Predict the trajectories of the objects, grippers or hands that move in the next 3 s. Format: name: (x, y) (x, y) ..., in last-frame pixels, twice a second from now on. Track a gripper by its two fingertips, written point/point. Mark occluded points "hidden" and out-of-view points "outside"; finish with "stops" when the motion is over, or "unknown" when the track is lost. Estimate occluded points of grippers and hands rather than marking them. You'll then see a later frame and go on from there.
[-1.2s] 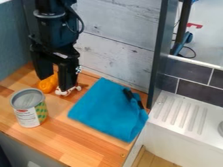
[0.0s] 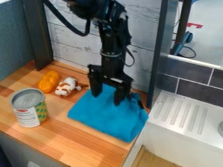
blue folded cloth: (110, 110) (110, 110) (109, 111) (102, 130) (79, 138) (76, 135) (77, 134)
black robot gripper: (96, 96)/(117, 104) (98, 106)/(118, 114) (91, 114)/(109, 123) (82, 133)/(103, 143) (59, 141)/(81, 153) (60, 130)/(82, 142) (56, 104)/(79, 115)

